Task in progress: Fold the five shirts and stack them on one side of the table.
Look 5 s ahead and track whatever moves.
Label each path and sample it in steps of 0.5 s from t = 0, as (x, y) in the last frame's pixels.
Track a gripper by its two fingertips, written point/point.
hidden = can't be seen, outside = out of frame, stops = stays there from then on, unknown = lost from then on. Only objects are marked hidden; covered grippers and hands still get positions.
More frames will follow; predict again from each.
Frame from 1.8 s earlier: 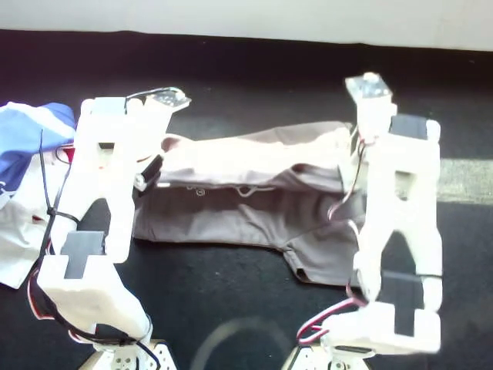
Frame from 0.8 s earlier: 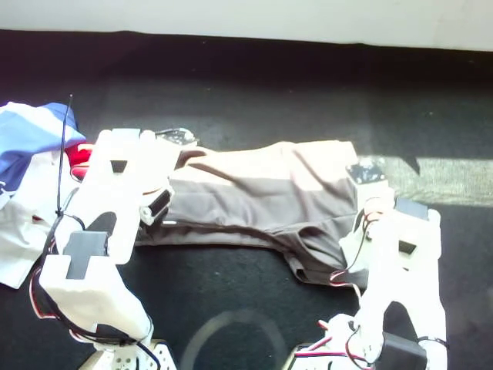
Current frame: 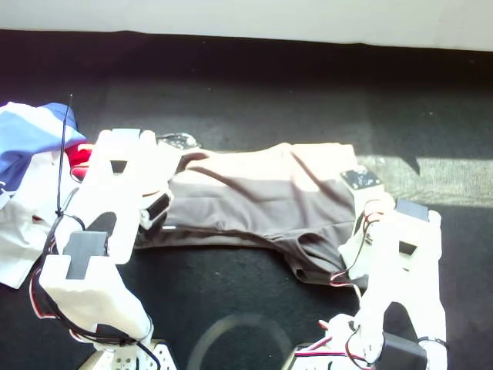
left gripper: (149, 230)/(144, 227) (146, 201)/(131, 202) (157, 174)/(138, 174) (165, 168)/(149, 166) (165, 171)/(151, 169) (167, 181)/(153, 177) stops
right gripper: (362, 261)/(367, 259) (359, 239)/(364, 238) (357, 208)/(362, 207) (353, 226)/(358, 224) (351, 265)/(356, 263) (357, 250)/(368, 241) (338, 249)/(353, 239) (318, 249)/(337, 242) (309, 243)/(329, 238) (301, 238)/(322, 235) (300, 235)/(315, 233)

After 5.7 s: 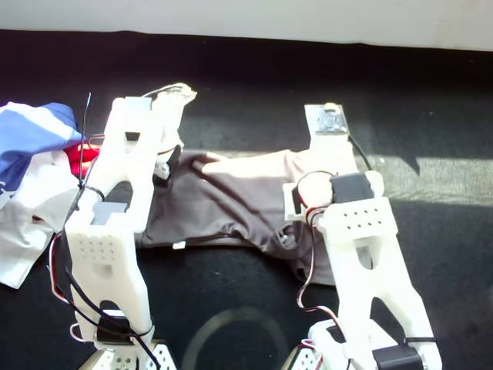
right gripper: (299, 232)/(307, 230) (307, 257)/(312, 255) (320, 270)/(326, 268) (318, 248)/(327, 246) (316, 226)/(327, 224) (314, 229)/(325, 227) (321, 252)/(330, 249) (320, 259)/(330, 255) (320, 271)/(328, 265) (322, 275)/(330, 269) (319, 274)/(328, 269)

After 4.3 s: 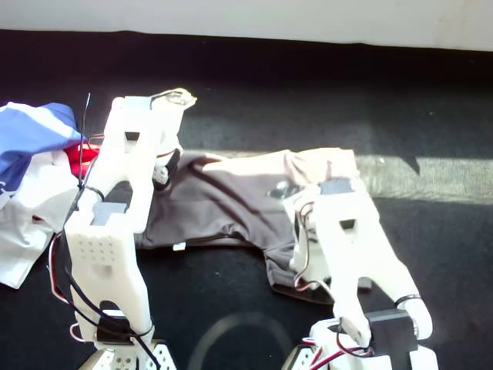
left gripper: (164, 189)/(153, 183) (164, 189)/(153, 183) (164, 189)/(153, 183) (164, 189)/(153, 183) (164, 189)/(153, 183) (158, 190)/(148, 184) (148, 187)/(140, 183) (145, 180)/(138, 177) (151, 206)/(143, 203) (154, 231)/(147, 228) (151, 237)/(144, 234)
right gripper: (320, 281)/(329, 276) (324, 264)/(333, 260) (312, 289)/(320, 284) (318, 240)/(327, 236) (325, 191)/(333, 189) (338, 165)/(345, 164) (353, 156)/(361, 155) (358, 156)/(366, 156) (347, 191)/(355, 189) (337, 232)/(345, 229) (340, 254)/(347, 251)

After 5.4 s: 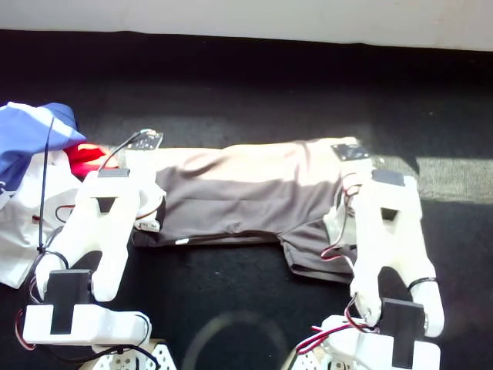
grey shirt: (259, 203) (259, 203) (259, 203) (259, 203) (259, 203) (257, 200) (252, 192) (249, 188) stops
right gripper: (346, 247)/(353, 244) (342, 258)/(352, 251) (338, 268)/(352, 257) (334, 277)/(348, 265) (326, 281)/(331, 277) (346, 263)/(350, 259) (341, 220)/(346, 217) (337, 178)/(342, 176) (339, 162)/(344, 160) (336, 159)/(343, 157) (329, 153)/(338, 150)

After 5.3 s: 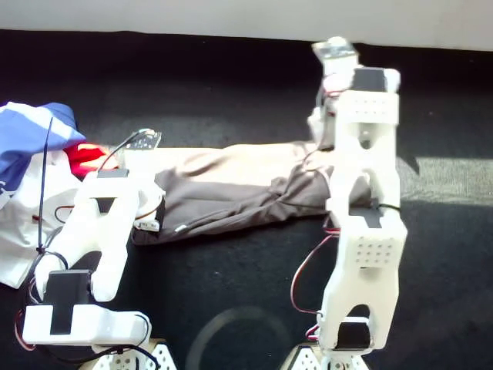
grey shirt: (248, 187) (248, 187) (248, 188) (246, 187) (246, 187) (246, 187) (246, 187) (233, 193) (247, 192) (261, 191) (273, 190)
left gripper: (149, 236)/(143, 233) (149, 236)/(143, 233) (150, 233)/(142, 231) (149, 220)/(133, 220) (143, 200)/(110, 208) (150, 195)/(118, 201) (158, 195)/(138, 196) (126, 208)/(121, 207) (181, 200)/(176, 198) (236, 192)/(232, 190) (286, 184)/(281, 181)
right gripper: (324, 150)/(335, 146) (261, 190)/(269, 185) (253, 203)/(261, 199) (272, 169)/(281, 165) (347, 171)/(355, 168) (348, 188)/(357, 186) (351, 191)/(360, 189) (389, 219)/(397, 220) (383, 238)/(390, 239) (376, 256)/(383, 258) (371, 271)/(377, 274)

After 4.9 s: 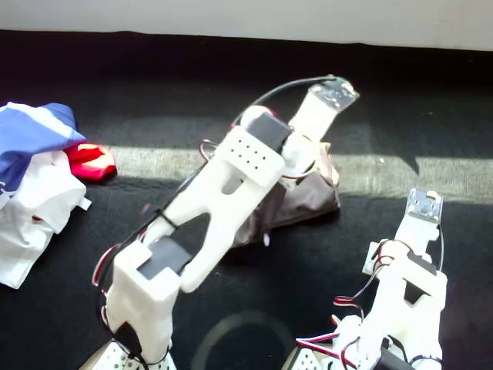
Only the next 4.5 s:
left gripper: (280, 186)/(276, 183) (308, 178)/(303, 174) (319, 181)/(312, 178) (319, 191)/(309, 190) (317, 182)/(303, 175) (294, 170)/(278, 158) (307, 172)/(292, 159) (308, 168)/(292, 156) (303, 161)/(287, 150) (207, 123)/(187, 116)
right gripper: (371, 271)/(377, 274) (371, 271)/(377, 273) (371, 271)/(377, 273) (371, 271)/(377, 273) (371, 271)/(377, 273) (371, 271)/(377, 273) (371, 271)/(377, 273) (373, 269)/(380, 271) (376, 267)/(382, 269) (365, 198)/(372, 200)

